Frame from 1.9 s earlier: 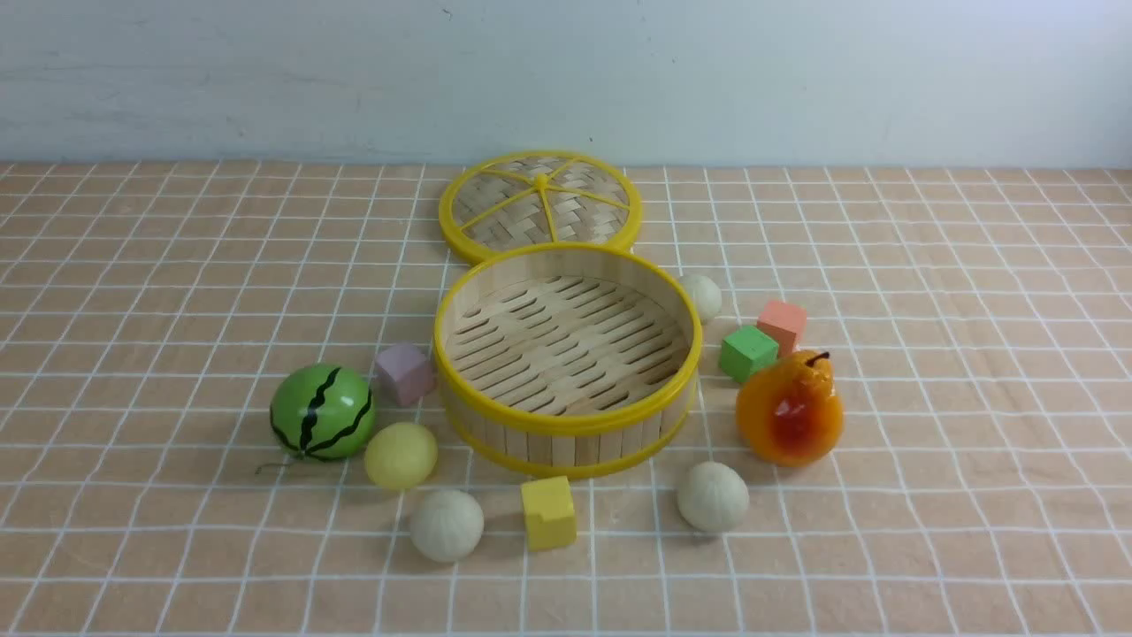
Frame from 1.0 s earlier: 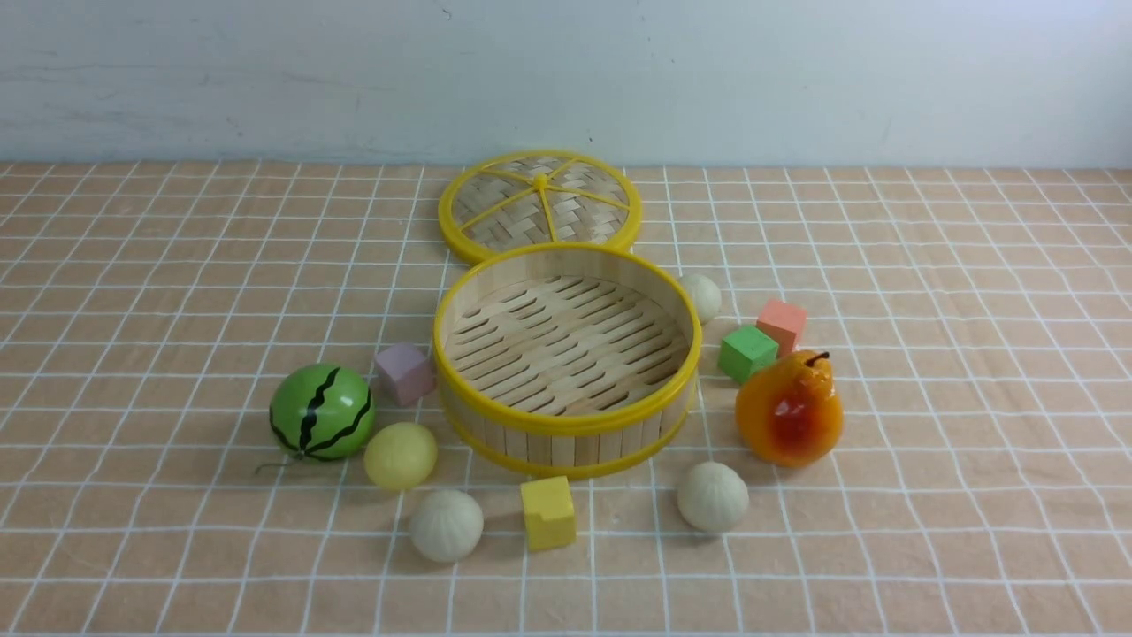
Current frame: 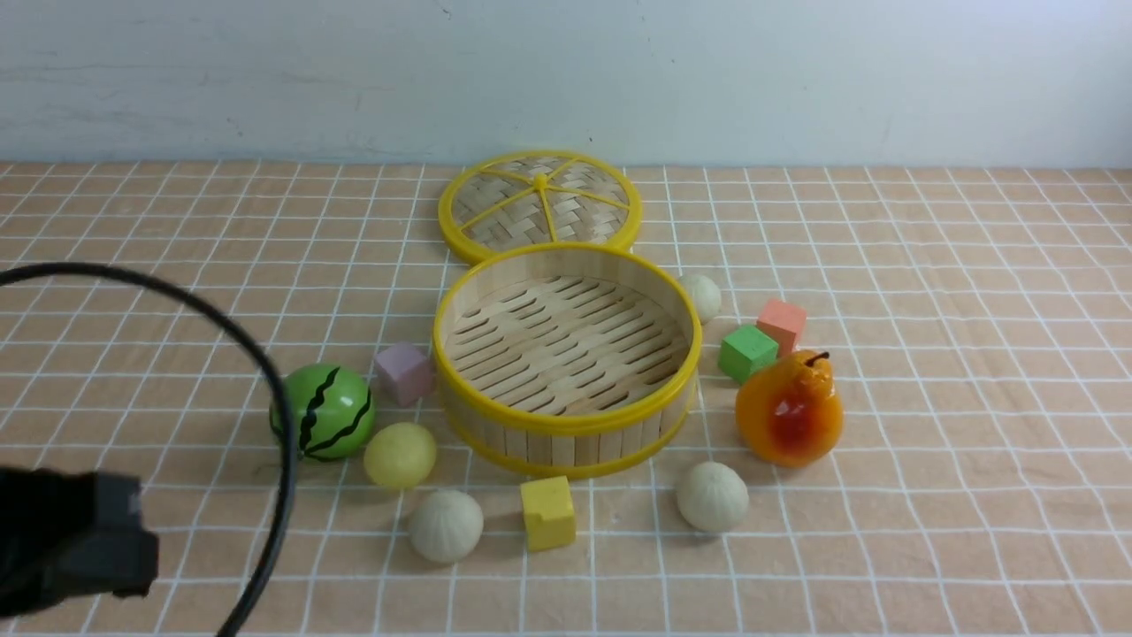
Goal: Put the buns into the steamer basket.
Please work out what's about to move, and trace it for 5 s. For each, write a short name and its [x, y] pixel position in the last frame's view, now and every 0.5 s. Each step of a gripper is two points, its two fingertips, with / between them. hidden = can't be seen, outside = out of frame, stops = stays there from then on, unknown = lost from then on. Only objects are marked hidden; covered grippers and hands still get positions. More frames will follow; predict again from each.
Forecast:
white bun: [446, 526] [446, 526] [455, 499] [469, 455] [484, 411] [528, 384] [544, 383] stops
robot's left gripper: [152, 550]/[152, 550] [464, 514]/[464, 514] [447, 472]/[472, 478] [457, 492]/[496, 503] [474, 489]/[475, 489] [559, 333]/[564, 333] [513, 300]/[572, 309] [420, 430]/[427, 432] [413, 425]/[455, 437] [401, 413]/[443, 422] [407, 418]/[439, 427]

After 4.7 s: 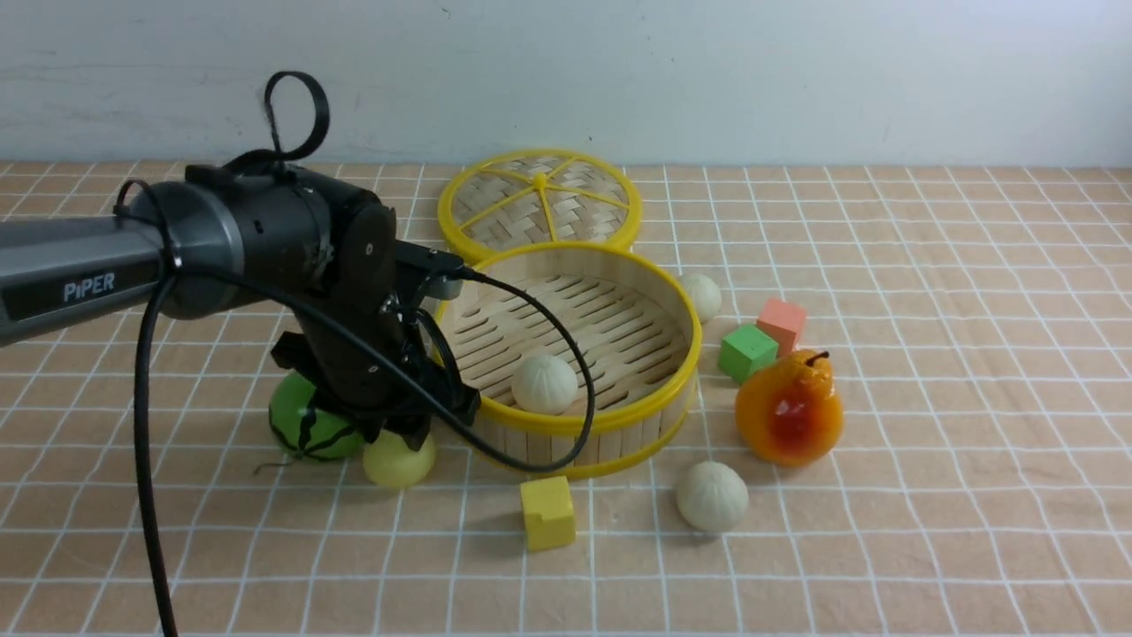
yellow bun: [400, 455] [393, 447] [429, 384] [495, 310] [506, 336] stops
robot's left gripper: [401, 421]/[442, 432] [422, 425]/[428, 427] [434, 343]/[434, 343] [526, 294]/[529, 296] [451, 256]/[504, 266] [257, 225]/[257, 225] [99, 533]/[99, 533] [114, 592]/[114, 592] stops
robot's right gripper: outside outside outside outside outside outside outside outside [908, 512]/[946, 511] [711, 474]/[742, 462] [691, 469]/[721, 460]

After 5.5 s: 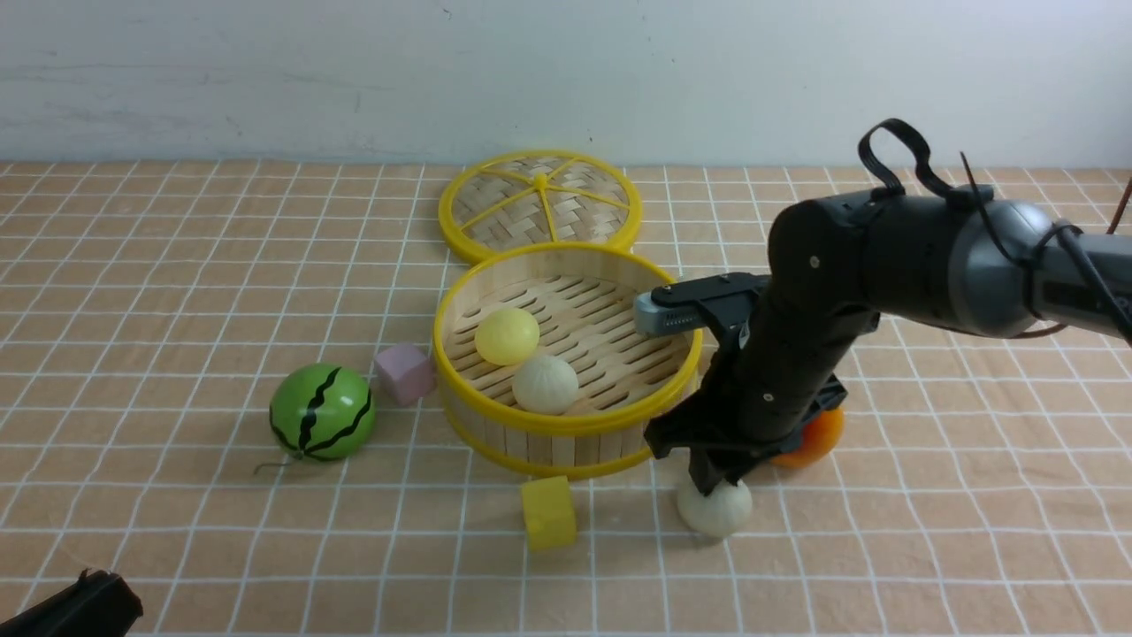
white bun: [715, 501] [730, 478] [635, 363] [623, 370] stops
white bun: hidden [695, 299] hidden hidden [695, 299] [695, 299] [695, 299] [697, 299] [703, 297] [693, 296] [651, 303]
robot's right gripper: [691, 484]/[718, 475] [720, 464]/[723, 463] [632, 340]/[636, 339] [597, 349]/[646, 338] [770, 291]/[807, 288] [697, 247]/[727, 248] [683, 268]/[712, 268] [685, 286]/[710, 286] [703, 287]/[709, 287] [729, 249]/[732, 248] [607, 242]/[609, 242]

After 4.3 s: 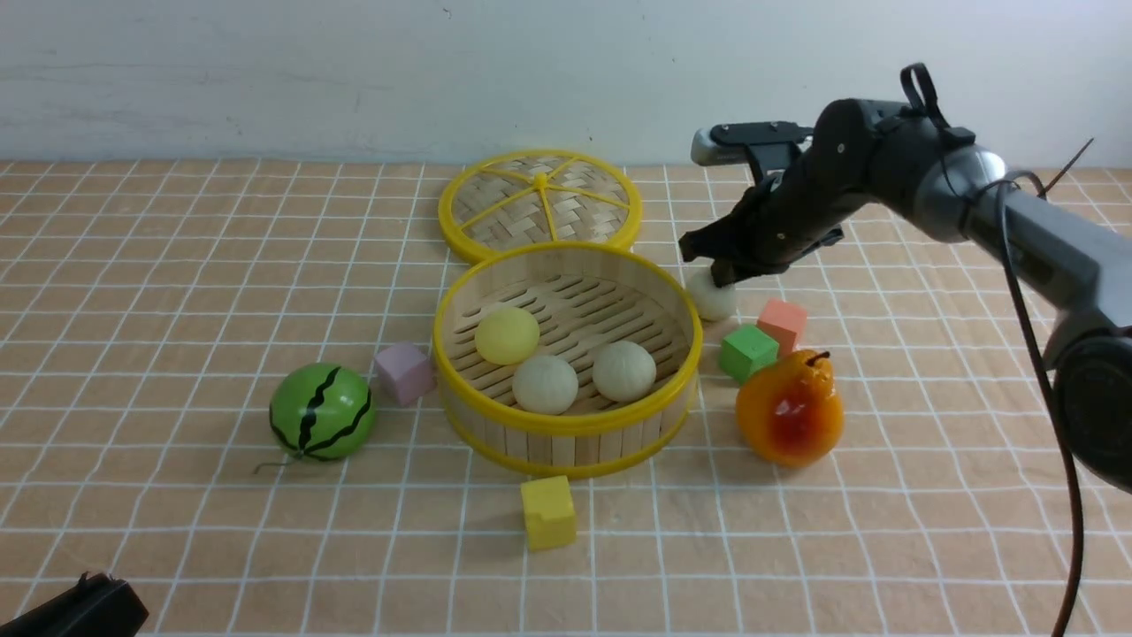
white bun: [709, 294] [667, 300] [626, 307] [584, 313] stops
robot's left gripper: [111, 594]/[123, 599] [110, 594]/[124, 599] [110, 594]/[125, 600] [110, 594]/[126, 600] [110, 594]/[126, 601] [110, 595]/[127, 602] [110, 595]/[129, 602] [110, 595]/[131, 603] [111, 596]/[133, 604] [111, 596]/[134, 605] [11, 634]/[11, 634]
robot's right gripper: [718, 278]/[720, 277] [688, 205]/[690, 204] [572, 297]/[586, 293] [631, 217]/[660, 210] [736, 121]/[736, 121] [729, 132]/[731, 132] outside outside stops

